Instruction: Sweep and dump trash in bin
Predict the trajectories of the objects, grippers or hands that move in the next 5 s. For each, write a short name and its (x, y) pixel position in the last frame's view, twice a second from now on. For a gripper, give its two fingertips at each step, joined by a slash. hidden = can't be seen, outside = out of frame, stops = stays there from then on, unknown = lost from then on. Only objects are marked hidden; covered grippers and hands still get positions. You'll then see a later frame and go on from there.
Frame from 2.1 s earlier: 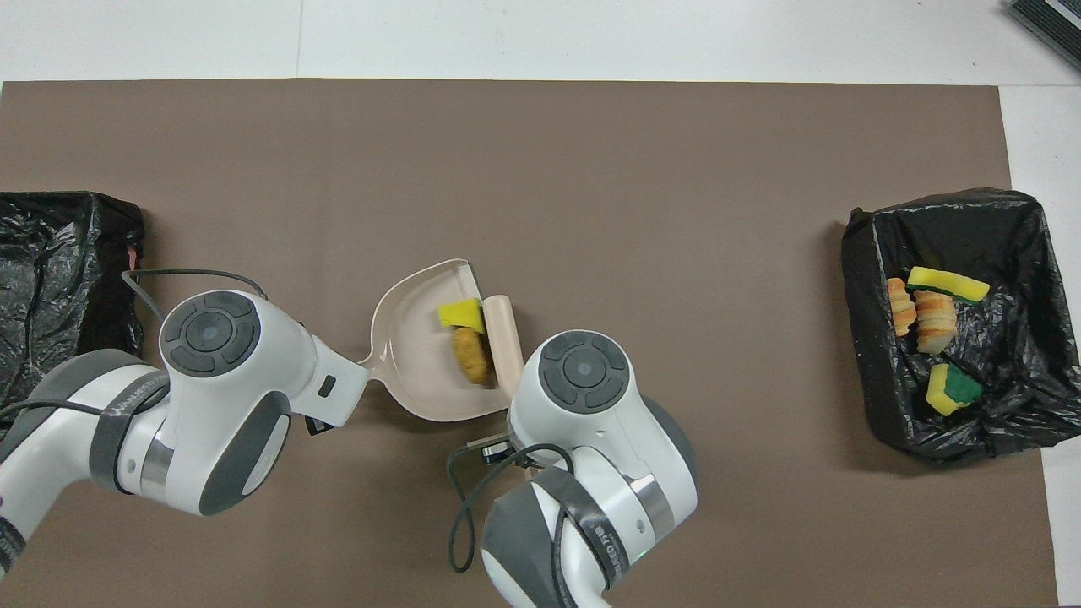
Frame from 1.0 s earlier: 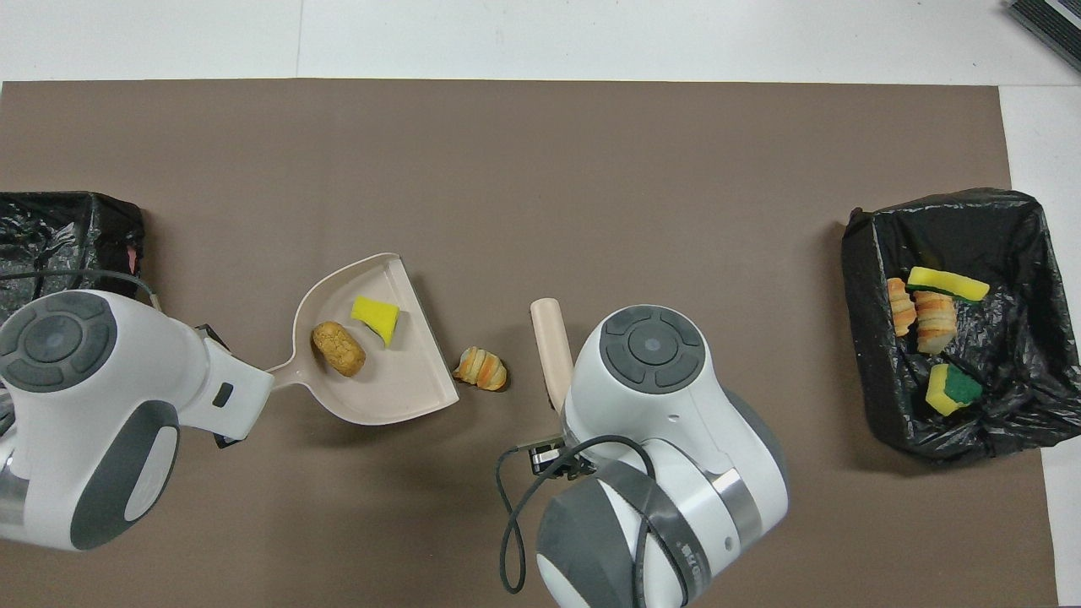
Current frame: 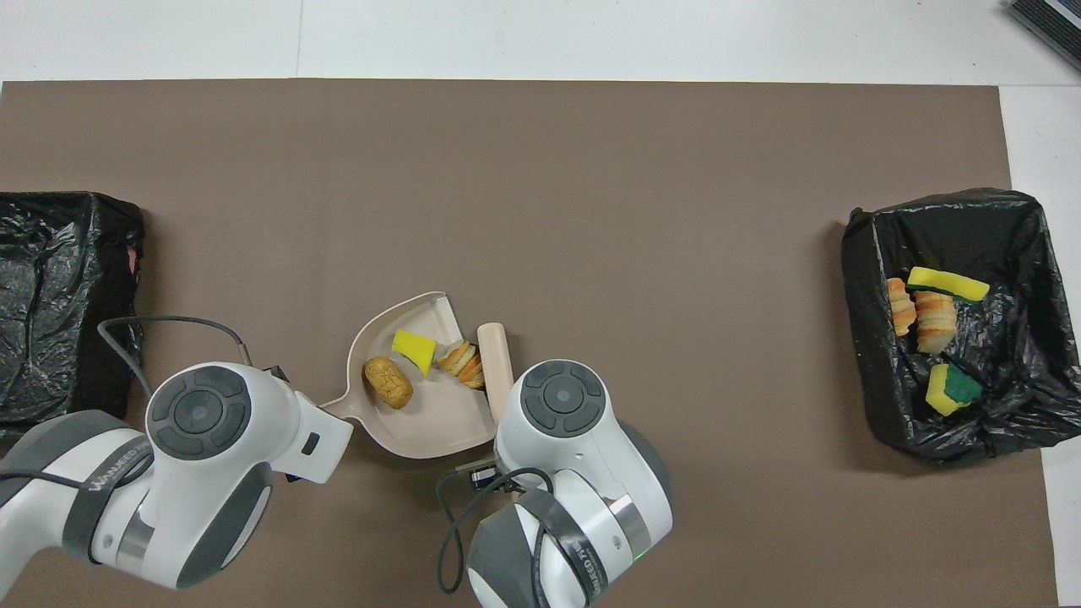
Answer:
beige dustpan: (407, 380) (385, 360) (364, 340) (282, 303) (200, 271) (119, 255) (51, 256) (0, 267) hidden hidden hidden
beige hand brush: (505, 424) (497, 430) (488, 436) (491, 484) (491, 520) (484, 512) stops
yellow sponge piece: (414, 350) (385, 327) (355, 305) (271, 271) (185, 241) (98, 227) (29, 228) hidden hidden (2, 306) (2, 309)
brown potato-shaped piece: (387, 382) (365, 363) (343, 345) (264, 314) (183, 287) (101, 275) (35, 275) hidden hidden (4, 345) (9, 346)
small striped croissant: (461, 363) (430, 348) (399, 333) (321, 288) (240, 247) (156, 226) (88, 221) hidden hidden (41, 311) (44, 308)
robot's left gripper: (299, 434)/(292, 412) (299, 416)/(291, 395) (260, 403)/(250, 382) (202, 395)/(188, 376) (106, 379)/(84, 364) (37, 380)/(11, 369) outside outside outside outside outside
robot's right gripper: (526, 480)/(509, 484) (490, 479)/(472, 482) (501, 498)/(482, 500) (518, 573)/(498, 573) (500, 579)/(481, 579) (494, 577)/(476, 578) (494, 572)/(476, 572) (504, 565)/(473, 566) (562, 518)/(502, 509) (715, 449)/(636, 430) (879, 374)/(787, 359)

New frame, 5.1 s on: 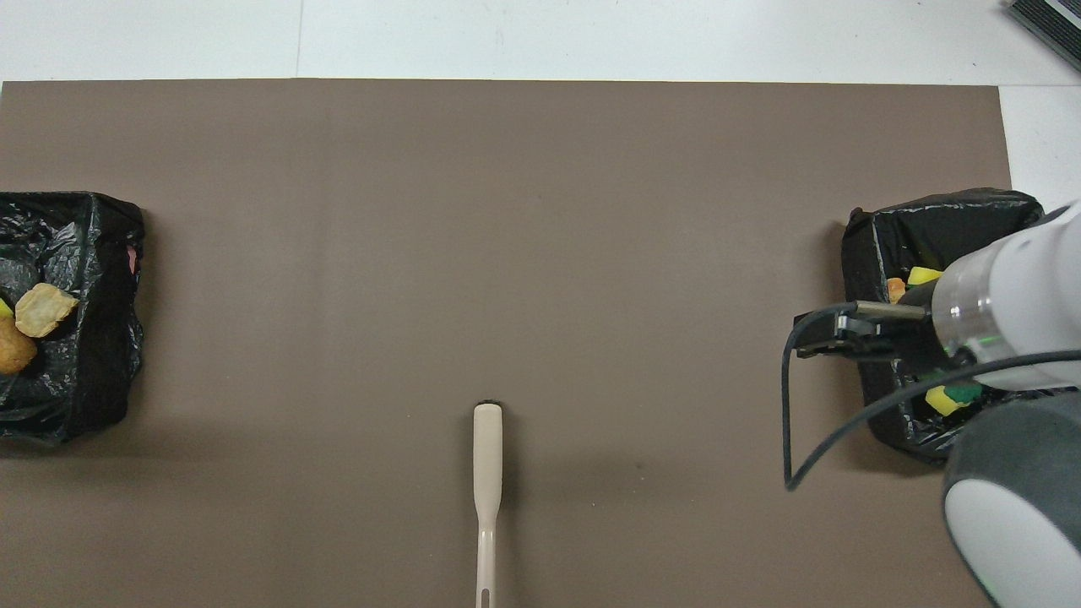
beige dustpan: hidden hidden (7, 176) (102, 163) (307, 167) (469, 204) (513, 231) (514, 245) stops
robot's left gripper: outside outside outside outside (278, 271)/(250, 268) (464, 297)/(441, 295) (500, 329)/(479, 325) (514, 338)/(492, 337) (511, 310)/(448, 314) (381, 273)/(311, 284) (231, 297)/(151, 304)
robot's right gripper: (898, 363)/(804, 347) (954, 319)/(856, 301) (983, 316)/(884, 294) (984, 313)/(886, 293) stops

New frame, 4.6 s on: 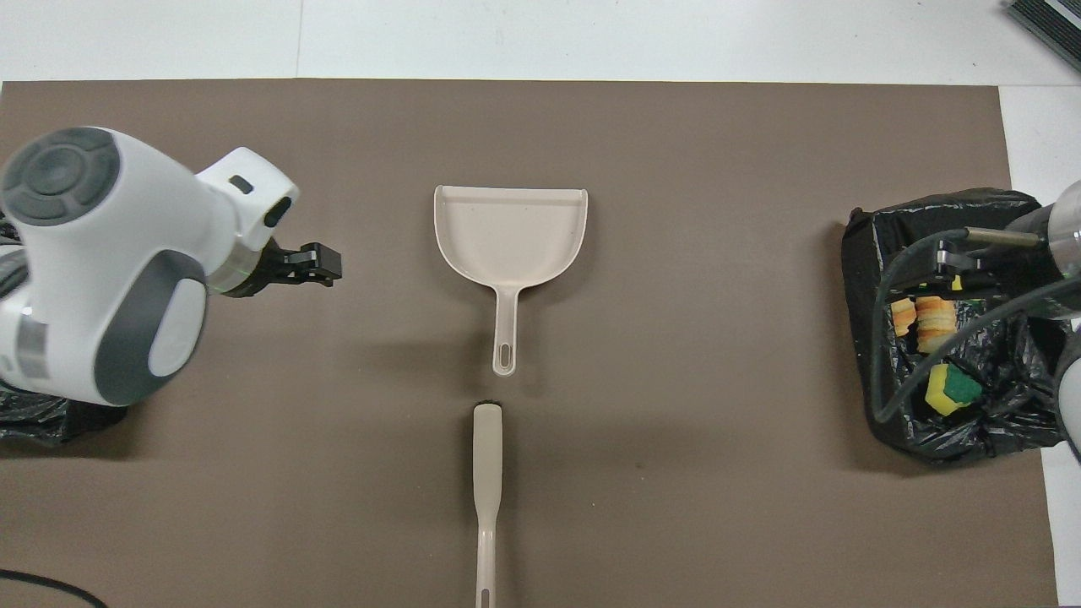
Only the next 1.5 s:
robot's left gripper: (334, 275)/(261, 285) (191, 310)/(109, 315) (90, 326)/outside (43, 301)/outside

